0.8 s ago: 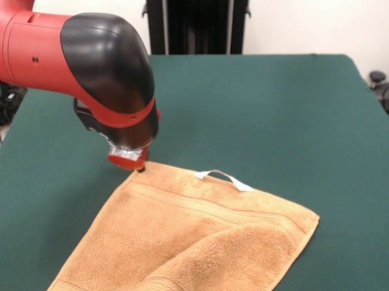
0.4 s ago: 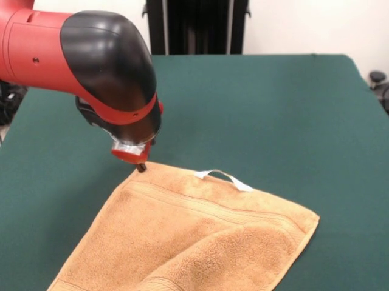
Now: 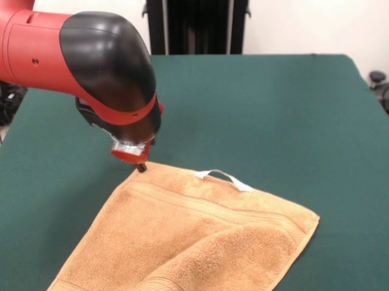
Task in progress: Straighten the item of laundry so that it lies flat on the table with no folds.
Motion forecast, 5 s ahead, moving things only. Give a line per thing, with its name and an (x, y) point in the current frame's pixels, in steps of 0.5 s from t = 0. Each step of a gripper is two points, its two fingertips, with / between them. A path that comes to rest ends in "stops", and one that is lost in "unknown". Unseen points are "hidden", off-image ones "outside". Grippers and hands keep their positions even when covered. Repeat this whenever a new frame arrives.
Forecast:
gripper: (155, 140)/(148, 159) (154, 142)/(147, 161) (151, 151)/(146, 164) (146, 164)/(146, 164) (146, 164)/(146, 164) (146, 163)/(146, 163) (148, 160)/(148, 160) (153, 148)/(153, 148) (159, 139)/(159, 139) (158, 154)/(158, 154) (158, 155)/(158, 155)

